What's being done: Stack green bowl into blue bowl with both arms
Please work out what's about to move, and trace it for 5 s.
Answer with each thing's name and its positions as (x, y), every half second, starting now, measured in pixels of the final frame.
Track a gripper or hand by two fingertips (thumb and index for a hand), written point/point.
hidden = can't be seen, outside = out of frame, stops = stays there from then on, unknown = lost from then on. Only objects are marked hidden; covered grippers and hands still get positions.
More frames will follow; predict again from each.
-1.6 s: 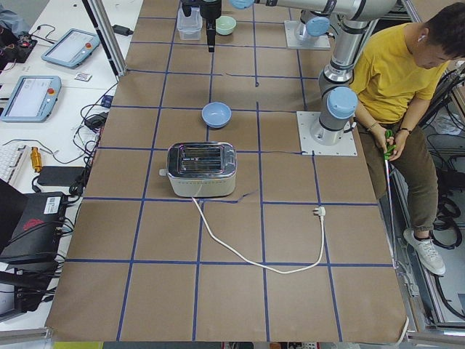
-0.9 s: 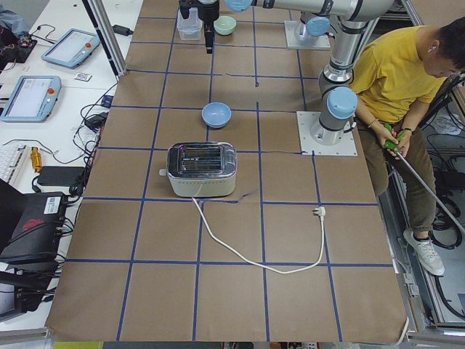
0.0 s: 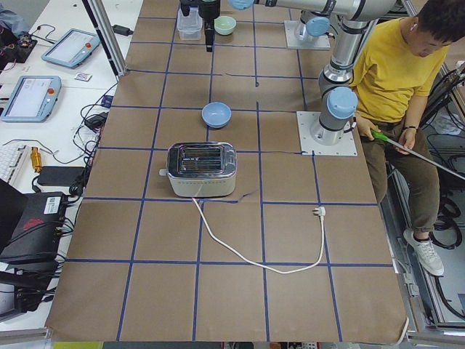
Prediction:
hand on the left: (379, 131)/(373, 140) (395, 118)/(393, 126) (410, 105)/(413, 112) (417, 79)/(421, 84) (419, 57)/(422, 58) (420, 58)/(423, 57) stops
hand on the right: (400, 145)/(397, 151) (404, 149)/(397, 152) (409, 154)/(397, 153) (409, 156)/(397, 153) stops
robot's left gripper: (211, 53)/(211, 39) (211, 53)/(211, 39) (211, 54)/(210, 40) (210, 54)/(210, 40) (210, 54)/(209, 40) (210, 54)/(210, 40) (210, 53)/(210, 39) (211, 51)/(211, 37) (211, 51)/(211, 37) (210, 56)/(210, 42) (209, 89)/(210, 74)

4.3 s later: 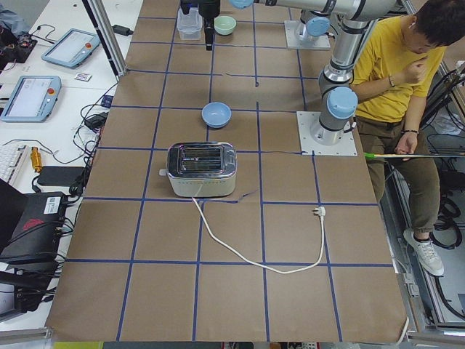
blue bowl: (217, 115) (217, 115) (217, 115) (215, 113) (214, 109) (212, 106) (214, 84) (219, 72) (222, 68) stops
green bowl: (225, 25) (225, 25) (225, 25) (225, 25) (225, 25) (225, 25) (225, 25) (225, 24) (224, 20) (221, 15) hidden
hand on the left: (422, 63)/(427, 57) (421, 62)/(426, 56) (421, 61)/(425, 55) (415, 80)/(417, 78) (407, 107)/(407, 111) (399, 134)/(396, 144) (398, 138)/(395, 148) stops
hand on the right: (407, 158)/(397, 153) (407, 158)/(397, 153) (407, 158)/(397, 153) (405, 155)/(398, 153) (403, 152)/(400, 153) (401, 148)/(401, 153) (402, 145)/(402, 151) (409, 149)/(410, 155) (415, 158)/(419, 161) (417, 167)/(424, 164) (417, 167)/(424, 164)
robot's left gripper: (210, 52)/(210, 37) (209, 72)/(210, 57) (209, 109)/(211, 94) (213, 128)/(215, 113) (215, 132)/(216, 122) (214, 122)/(214, 122) (214, 94)/(214, 93) (223, 77)/(223, 76) (225, 78)/(225, 77) (219, 77)/(218, 70) (206, 72)/(208, 59)
robot's right gripper: outside outside outside (221, 6)/outside (221, 23)/(221, 14) (226, 35)/(225, 26) (228, 38)/(228, 29) (228, 35)/(228, 34) (225, 30)/(225, 30) (219, 23)/(219, 22) (212, 25)/(213, 24)

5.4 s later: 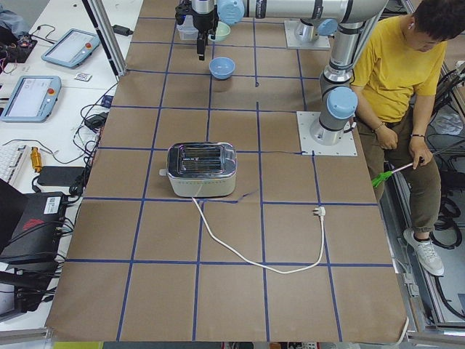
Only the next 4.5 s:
green bowl: (219, 32) (222, 44) (224, 56) (224, 61) (223, 64) stops
hand on the right: (415, 167)/(424, 164) (419, 166)/(427, 164) (422, 165)/(430, 163) (421, 164)/(428, 163) (417, 163)/(425, 163) (413, 162)/(421, 163) (411, 165)/(419, 165) (407, 170)/(415, 169) stops
robot's right gripper: (213, 41)/(213, 41) (215, 58)/(215, 58) (218, 69)/(219, 68) (216, 73)/(218, 70) (203, 57)/(210, 48) (204, 24)/(209, 15) (217, 2)/outside outside stops

